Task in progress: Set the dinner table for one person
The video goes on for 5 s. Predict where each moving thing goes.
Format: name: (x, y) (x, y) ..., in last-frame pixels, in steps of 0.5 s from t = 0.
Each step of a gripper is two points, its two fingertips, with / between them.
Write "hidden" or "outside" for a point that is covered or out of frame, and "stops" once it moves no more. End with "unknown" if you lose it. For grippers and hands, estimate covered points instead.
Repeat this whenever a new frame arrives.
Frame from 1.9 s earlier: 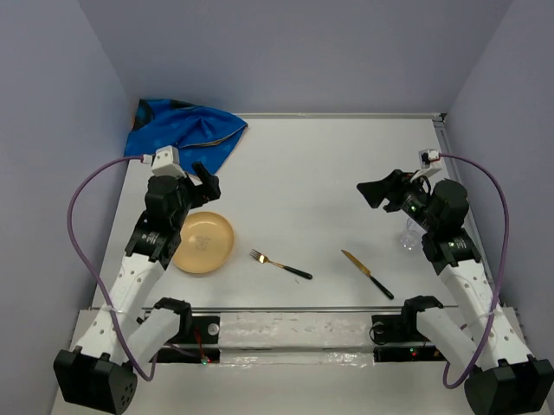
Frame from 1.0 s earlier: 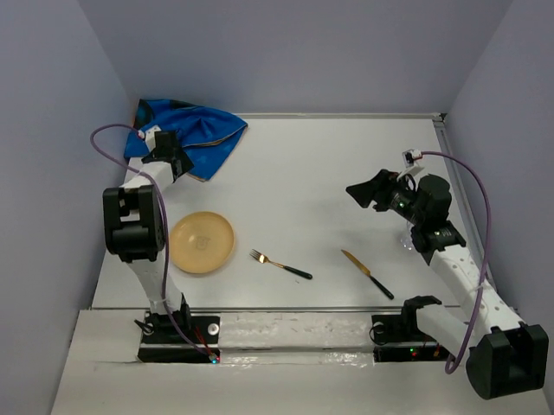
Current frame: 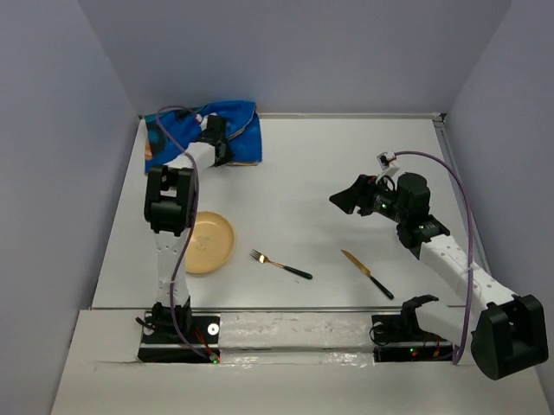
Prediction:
blue Mickey Mouse placemat: (203, 136) (309, 184) (310, 184) (310, 184) (310, 184) (310, 184) (310, 184) (310, 184) (308, 185) (306, 185) (306, 171)
robot's left gripper: (227, 159)/(227, 159) (328, 151)/(345, 144) (299, 174)/(301, 174) (336, 222)/(340, 224) (341, 226)/(346, 231) (341, 229)/(348, 236) (340, 232)/(347, 239) (340, 232)/(340, 232) (301, 173)/(301, 173) (268, 178)/(268, 178) (235, 173)/(235, 173)
robot's right gripper: (329, 198)/(342, 196) (336, 193)/(345, 192) (351, 192)/(351, 192) (382, 188)/(382, 188) (378, 189)/(384, 191) (374, 189)/(385, 192) (373, 190)/(383, 193) (371, 191)/(382, 193) (347, 205)/(361, 208) (340, 196)/(342, 197) (352, 152)/(368, 157)

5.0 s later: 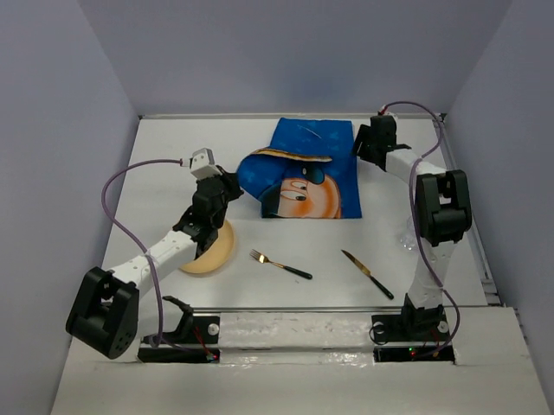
blue Mickey Mouse placemat: (306, 171) (305, 172) (302, 173) (302, 174) (306, 177) (309, 173) (303, 142) (298, 102) (295, 151) (295, 168) (296, 176)
robot's left gripper: (235, 173)/(235, 173) (229, 180)/(229, 180) (223, 187)/(223, 187) (223, 187)/(223, 187) (226, 177)/(226, 177) (181, 115)/(181, 115) (191, 97)/(191, 97) (192, 77)/(192, 77) (209, 181)/(209, 181) (205, 198)/(205, 198) (202, 205)/(202, 205)
robot's right gripper: (352, 152)/(368, 157) (357, 200)/(366, 203) (355, 216)/(366, 220) (352, 216)/(356, 217) (367, 195)/(367, 195) (427, 112)/(427, 112) (417, 86)/(417, 86) (411, 74)/(411, 74) (380, 188)/(380, 188) (388, 200)/(388, 200) (389, 210)/(389, 210)

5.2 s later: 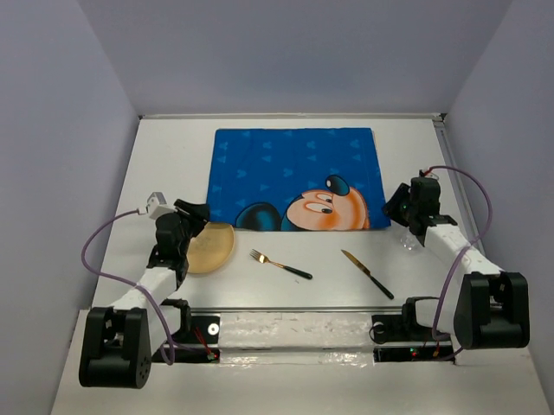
yellow plate: (202, 243) (200, 245) (198, 246) (196, 248) (231, 220) (273, 179) (290, 169) (290, 173) stops
clear drinking glass: (417, 233) (417, 233) (417, 233) (417, 233) (417, 233) (417, 233) (417, 233) (417, 233) (417, 233) (417, 231) (406, 205)
robot's left gripper: (198, 212)/(206, 203) (184, 178)/(199, 166) (158, 173)/(188, 169) (159, 183)/(189, 179) (139, 186)/(170, 178) (157, 188)/(188, 185) (161, 188)/(192, 186) (162, 188)/(193, 186) (164, 189)/(195, 189) (169, 192)/(199, 196) (167, 193)/(198, 197)
robot's right gripper: (384, 207)/(392, 212) (317, 211)/(334, 213) (235, 229)/(245, 228) (226, 242)/(227, 242) (211, 238)/(211, 238) (317, 160)/(317, 160) (317, 178)/(317, 178) (312, 178)/(322, 182) (365, 150)/(380, 156) (407, 202)/(419, 211) (410, 214)/(410, 214)

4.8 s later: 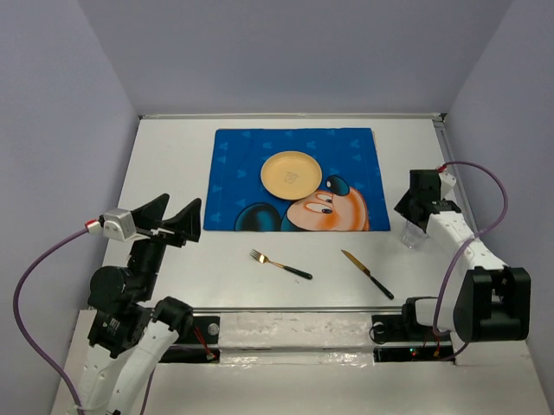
clear drinking glass: (417, 230) (393, 177) (368, 140) (361, 136) stops
gold fork with dark handle: (281, 265) (281, 265) (281, 265) (281, 265) (281, 265) (281, 265) (281, 265) (281, 265) (272, 266) (258, 242) (251, 202)
robot's left gripper: (168, 193)/(198, 197) (168, 193)/(198, 197) (173, 190)/(204, 193) (171, 189)/(202, 191) (171, 189)/(202, 190) (171, 188)/(202, 188) (168, 187)/(199, 186) stops
robot's right gripper: (405, 209)/(416, 216) (402, 192)/(402, 192) (356, 125)/(356, 125) (354, 129)/(354, 129) (344, 134)/(365, 131) (301, 161)/(323, 155) (285, 257)/(299, 245) (288, 275)/(298, 264) (281, 274)/(282, 272) (252, 247)/(253, 245) (261, 207)/(262, 206)

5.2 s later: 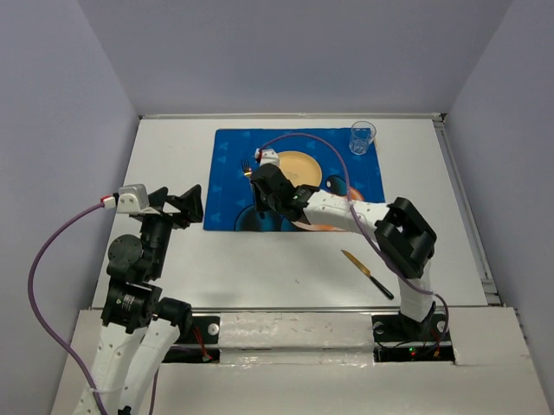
gold fork with dark handle: (253, 188) (241, 178) hidden hidden (245, 180) stops
gold knife with dark handle: (367, 274) (367, 274) (367, 274) (367, 274) (367, 274) (367, 274) (367, 274) (355, 273) (330, 270) (301, 267) (291, 268)
robot's left gripper: (167, 186)/(197, 184) (169, 186)/(200, 185) (171, 187)/(202, 186) (172, 187)/(203, 186) (174, 188)/(204, 188) (174, 190)/(204, 194) (177, 192)/(206, 197) (176, 192)/(206, 197) (177, 191)/(207, 195) (178, 190)/(209, 193) (178, 189)/(208, 191)
robot's right gripper: (256, 198)/(258, 197) (243, 187)/(244, 187) (248, 187)/(250, 187) (239, 186)/(250, 187) (287, 203)/(298, 203) (342, 268)/(371, 273) (356, 270)/(383, 276) (353, 268)/(369, 271) (330, 267)/(332, 267) (303, 266)/(317, 262) (306, 282)/(320, 276)

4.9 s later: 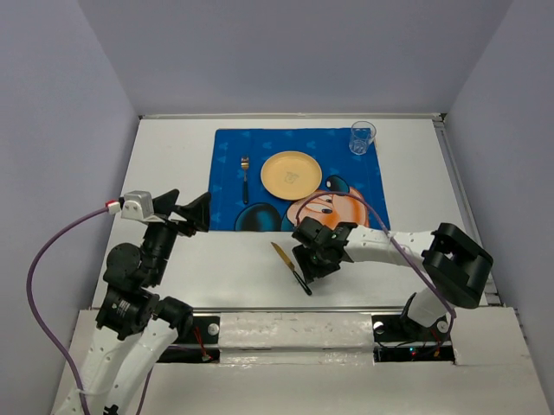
gold knife with dark handle: (292, 268) (291, 269) (290, 270) (305, 188) (342, 162) (338, 167) (341, 172) (342, 176) stops
robot's left gripper: (178, 189)/(208, 191) (178, 188)/(209, 190) (178, 188)/(209, 190) (178, 188)/(208, 190) (178, 188)/(209, 189) (179, 187)/(210, 189) (179, 187)/(209, 188) (180, 187)/(210, 188) (179, 187)/(209, 188) (175, 187)/(206, 187) (168, 185)/(199, 183)
robot's right gripper: (306, 282)/(321, 276) (295, 276)/(308, 269) (298, 281)/(298, 281) (308, 204)/(308, 204) (343, 178)/(343, 178) (341, 181)/(342, 181) (344, 186)/(344, 186) (344, 187)/(346, 187) (342, 186)/(347, 186) (347, 156)/(352, 156) (388, 166)/(399, 163)

